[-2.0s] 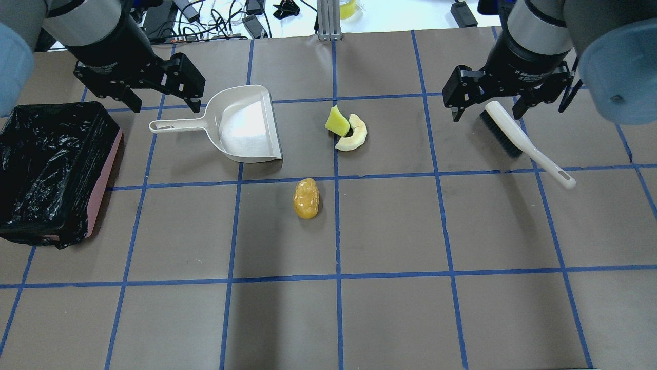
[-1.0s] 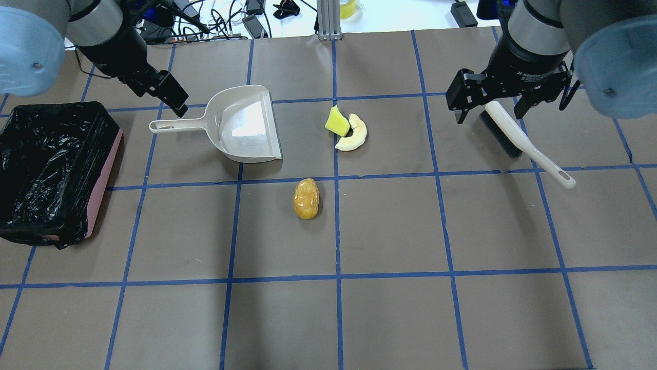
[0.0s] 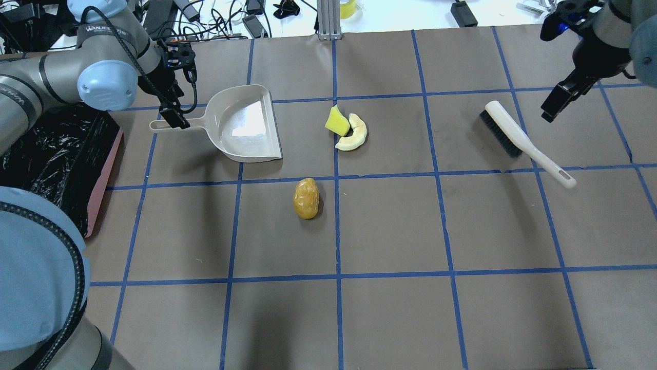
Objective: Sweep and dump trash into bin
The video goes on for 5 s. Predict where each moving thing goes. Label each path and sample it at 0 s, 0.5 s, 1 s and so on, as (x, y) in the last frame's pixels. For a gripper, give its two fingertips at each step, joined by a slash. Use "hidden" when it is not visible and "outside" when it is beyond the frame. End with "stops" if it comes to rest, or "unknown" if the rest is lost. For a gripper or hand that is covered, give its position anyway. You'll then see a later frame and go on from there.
white brush with black bristles: (521, 141) (521, 141) (521, 141) (521, 141) (521, 141) (521, 141) (520, 138) (517, 134) (508, 130) (464, 126) (421, 130)
robot's left gripper: (182, 99)/(187, 128) (190, 109)/(195, 136) (196, 116)/(200, 142) (201, 122)/(205, 146) (206, 129)/(208, 145) (208, 137)/(209, 140) (208, 136)/(209, 139) (209, 136)/(209, 139) (209, 137)/(209, 140) (214, 141)/(213, 144) (214, 142)/(214, 145)
robot's right gripper: (546, 119)/(578, 94) (531, 137)/(558, 115) (533, 162)/(557, 137) (541, 170)/(564, 145) (538, 178)/(560, 155) (548, 180)/(566, 162) (550, 180)/(562, 169) (552, 178)/(559, 171) (538, 168)/(548, 163) (484, 164)/(494, 161) (430, 170)/(441, 168)

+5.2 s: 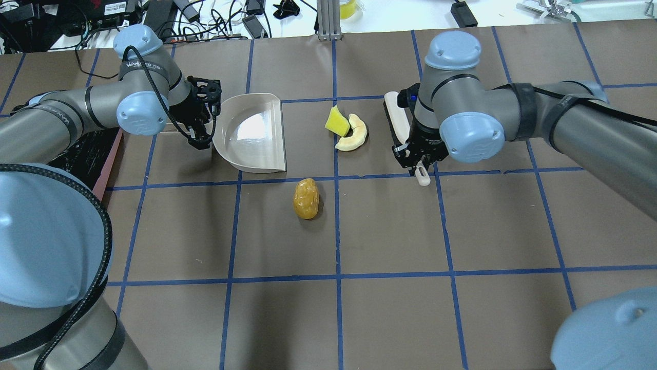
white dustpan: (238, 133) (238, 133) (238, 133) (238, 133) (237, 133) (237, 139) (236, 148) (235, 163) (234, 178) (233, 185) (232, 188)
white brush with black bristles: (404, 133) (366, 133) (328, 134) (292, 135) (266, 134) (268, 131) (297, 126) (314, 155) (329, 191) (332, 210) (328, 217)
yellow sponge piece: (337, 121) (315, 124) (294, 127) (272, 129) (246, 127) (234, 132) (236, 142) (235, 156) (234, 171) (232, 179) (231, 182)
pale curved fruit slice: (353, 135) hidden hidden hidden hidden hidden (243, 161) (243, 174) (242, 189) (241, 197) (239, 199)
robot's left gripper: (213, 141)/(213, 144) (212, 141)/(212, 144) (212, 141)/(212, 144) (212, 142)/(212, 144) (212, 142)/(212, 144) (211, 141)/(211, 144) (210, 154)/(210, 157) (209, 171)/(209, 174) (208, 187)/(207, 191) (207, 192)/(206, 195) (205, 194)/(205, 198)
robot's right gripper: (413, 173)/(423, 171) (378, 173)/(389, 172) (337, 175)/(348, 174) (291, 175)/(302, 177) (260, 174)/(271, 176) (261, 171)/(272, 173) (299, 168)/(311, 169) (317, 191)/(329, 193) (325, 233)/(338, 236) (312, 257)/(325, 260) (310, 261)/(322, 264)

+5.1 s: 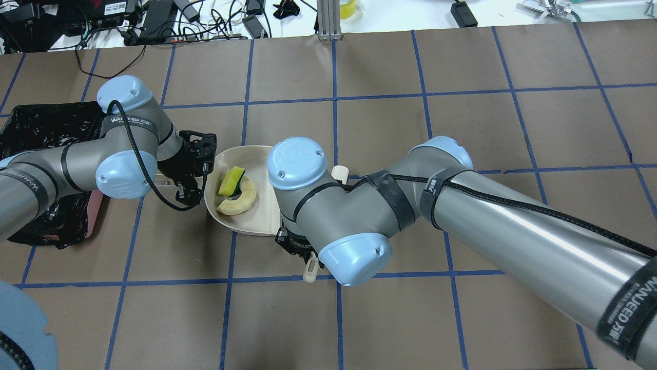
white dustpan: (232, 188) (233, 189) (232, 190) (231, 187) (229, 184) (217, 173) (173, 149) (97, 136) (13, 141) (1, 149) hidden
white brush with black bristles: (327, 218) (312, 212) (286, 197) (271, 183) (303, 157) (377, 118) (466, 93) (515, 91) (541, 98) (533, 105) (526, 111)
yellow sponge piece: (231, 182) (232, 183) (231, 185) hidden (222, 175) (211, 166) (166, 144) (89, 134) hidden hidden hidden
pale curved fruit slice: (239, 199) (240, 201) (238, 203) hidden (234, 192) (224, 182) (181, 159) (108, 149) (20, 154) hidden hidden
orange-yellow potato: hidden hidden hidden hidden (259, 163) (244, 152) (197, 125) (119, 111) (24, 115) hidden hidden
robot's left gripper: (205, 195)/(205, 198) (206, 197)/(205, 200) (206, 197)/(205, 200) (205, 194)/(204, 197) (205, 193)/(204, 196) (191, 184)/(191, 187) (155, 162)/(155, 165) (79, 157)/(79, 160) outside outside outside
robot's right gripper: (309, 261)/(321, 264) (293, 255)/(305, 258) (261, 236)/(272, 240) (238, 226)/(249, 231) (273, 216)/(285, 219) (365, 169)/(379, 171) (469, 135)/(483, 135) (526, 133)/(540, 130) (555, 137)/(568, 136) (539, 141)/(551, 141) (532, 151)/(544, 151)

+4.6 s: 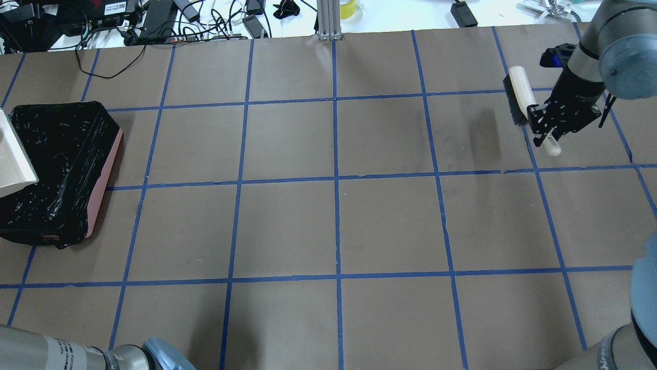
white dustpan: (0, 151) hidden hidden hidden (47, 120) (103, 116) (187, 114) (210, 119) (229, 125) stops
white brush with black bristles: (529, 107) (524, 113) (521, 119) (520, 123) (521, 129) stops
yellow sponge piece: hidden hidden (11, 145) (39, 159) stops
pale curved fruit slice: hidden hidden (37, 168) (70, 161) hidden hidden (73, 160) stops
orange-yellow potato: hidden hidden (71, 144) (83, 141) hidden hidden (84, 141) stops
robot's left gripper: outside outside outside outside outside (76, 115)/(75, 118) (162, 121)/(161, 124) (197, 128)/(197, 131) (202, 132)/(202, 135) (203, 130)/(202, 140) (199, 119)/(199, 131)
robot's right gripper: (536, 145)/(548, 144) (532, 151)/(543, 151) (529, 155)/(541, 155) (527, 160)/(538, 160) (521, 155)/(547, 155) (523, 138)/(564, 137) (523, 87)/(571, 83) (458, 86)/(508, 81) (452, 91)/(504, 87) (455, 105)/(509, 101) (455, 107)/(509, 103)

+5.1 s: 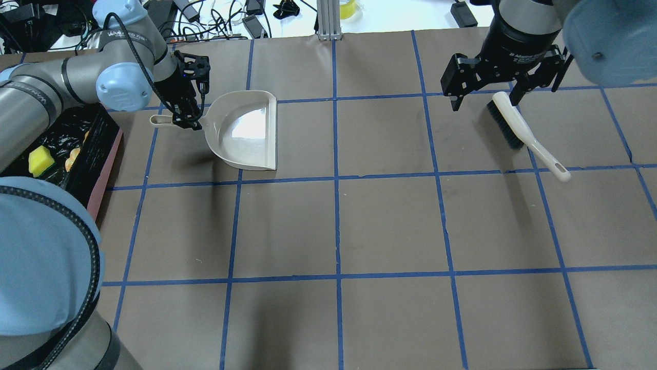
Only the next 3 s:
robot's left gripper: (200, 117)/(200, 130) (207, 102)/(217, 116) (177, 95)/(209, 108) (141, 103)/(192, 111) stops

